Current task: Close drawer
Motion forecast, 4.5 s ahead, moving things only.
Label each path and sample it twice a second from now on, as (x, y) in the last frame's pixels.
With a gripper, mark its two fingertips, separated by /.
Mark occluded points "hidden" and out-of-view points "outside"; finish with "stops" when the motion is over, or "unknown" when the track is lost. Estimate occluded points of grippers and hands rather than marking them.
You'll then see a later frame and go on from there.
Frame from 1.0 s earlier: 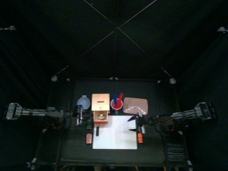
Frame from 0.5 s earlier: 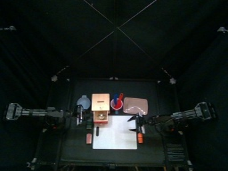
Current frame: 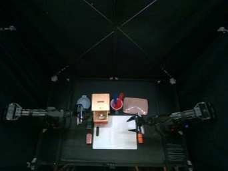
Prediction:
wooden drawer with red front: (101, 116) (101, 116) (101, 116) (101, 116) (101, 116) (101, 115) (101, 112) (101, 108) (100, 107) (100, 106)
robot's left gripper: (93, 111)/(93, 118) (92, 98)/(95, 104) (94, 89)/(97, 94) (99, 84)/(102, 90) (101, 87)/(103, 93) (102, 87)/(104, 93) (102, 87)/(104, 93) (102, 87)/(104, 93) (102, 87)/(104, 93) (103, 84)/(106, 90)
robot's right gripper: (129, 131)/(127, 122) (123, 134)/(121, 126) (112, 134)/(111, 131) (106, 134)/(106, 134) (102, 135)/(102, 134) (99, 132)/(98, 132) (98, 125)/(98, 125) (98, 118)/(98, 117) (97, 115)/(97, 115) (99, 129)/(99, 128)

